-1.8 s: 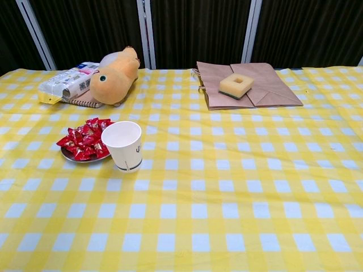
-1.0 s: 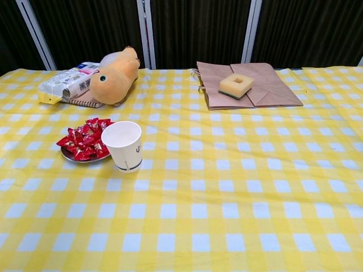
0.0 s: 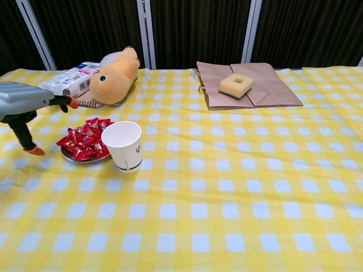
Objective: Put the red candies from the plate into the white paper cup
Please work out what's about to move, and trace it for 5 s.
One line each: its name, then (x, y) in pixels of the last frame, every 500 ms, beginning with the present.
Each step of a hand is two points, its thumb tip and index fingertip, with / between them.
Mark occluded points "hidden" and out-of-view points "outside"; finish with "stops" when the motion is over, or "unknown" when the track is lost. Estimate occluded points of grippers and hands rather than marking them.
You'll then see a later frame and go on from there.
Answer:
red wrapped candy: (91, 139) (90, 140) (90, 141) (92, 142) (92, 139) (89, 126) (105, 117) (128, 127) (133, 134) stops
red wrapped candy: (86, 131) (86, 132) (86, 133) (88, 136) (85, 131) (82, 116) (98, 106) (120, 114) (125, 120) (125, 123) (123, 135)
red wrapped candy: (92, 124) (89, 126) (84, 127) (81, 131) (78, 126) (73, 111) (88, 99) (110, 107) (115, 113) stops
red wrapped candy: (88, 151) (88, 151) (88, 151) (93, 149) (96, 145) stops
five-fingered robot hand: (43, 154)/(76, 107) (63, 157)/(91, 117) (79, 160)/(101, 129) (84, 153)/(96, 134) (83, 143)/(92, 130) (81, 126)/(88, 116) (96, 116)/(105, 107) (118, 125)/(126, 116) (124, 132)/(130, 124) stops

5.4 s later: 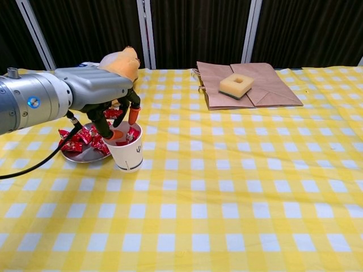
red wrapped candy: (113, 114) (90, 148) (86, 154) (86, 154) (86, 154) (88, 150) (91, 145) (87, 131) (96, 116) (114, 120) (117, 141)
red wrapped candy: (103, 128) (103, 128) (103, 128) (103, 128) (103, 128) (100, 131) (95, 136) (90, 123) (100, 110) (120, 115) (125, 138)
red wrapped candy: (98, 144) (98, 144) (99, 144) (99, 144) (99, 144) (100, 147) (102, 150) stops
red wrapped candy: (104, 148) (104, 149) (105, 150) (105, 150) (105, 150) (107, 155) (111, 163) stops
five-fingered robot hand: (122, 134)/(132, 124) (125, 133)/(135, 123) (107, 134)/(126, 105) (74, 139)/(97, 102) (70, 151)/(92, 119) (81, 156)/(100, 130) (90, 154)/(103, 135) (88, 138)/(95, 123) (101, 124)/(107, 112) (119, 127)/(126, 115) (121, 137)/(129, 126)

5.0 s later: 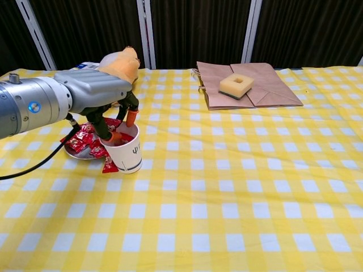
red wrapped candy: (117, 141) (118, 139) (119, 148) (119, 148) (119, 148) (119, 148) (119, 148) (119, 148) (119, 148) (119, 148) hidden
red wrapped candy: (104, 138) hidden hidden hidden hidden (98, 138) (98, 122) (107, 108) (124, 115) (129, 131) (133, 134)
red wrapped candy: (99, 151) (99, 151) (99, 151) (99, 151) (99, 150) (97, 145) (92, 128) (99, 114) (114, 121) (118, 136) (118, 141)
five-fingered robot hand: (121, 137)/(129, 126) (122, 131)/(135, 116) (105, 132)/(122, 112) (84, 145)/(105, 119) (92, 156)/(108, 130) (95, 151)/(105, 134) (96, 135)/(102, 121) (105, 121)/(112, 108) (121, 127)/(129, 115) (122, 135)/(132, 122) (111, 131)/(130, 111)

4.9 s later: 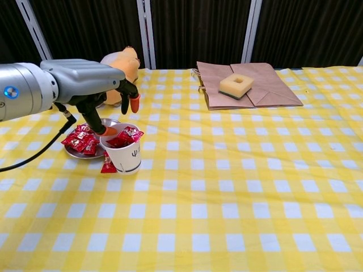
red wrapped candy: (133, 134) (133, 134) (133, 134) (133, 134) (136, 136) (140, 139) (138, 142) (130, 141) stops
red wrapped candy: (109, 164) (109, 164) (109, 164) (109, 164) (109, 164) (110, 163) (110, 163) (106, 155) (100, 127) (114, 118) (117, 129)
five-fingered robot hand: (116, 131)/(135, 112) (92, 130)/(111, 109) (79, 151)/(99, 131) (87, 162)/(102, 139) (99, 167)/(109, 144) (105, 169)/(112, 148) (105, 168)/(111, 148) (103, 160)/(109, 141) (98, 133)/(104, 118) (111, 124)/(117, 109) (111, 131)/(121, 112)

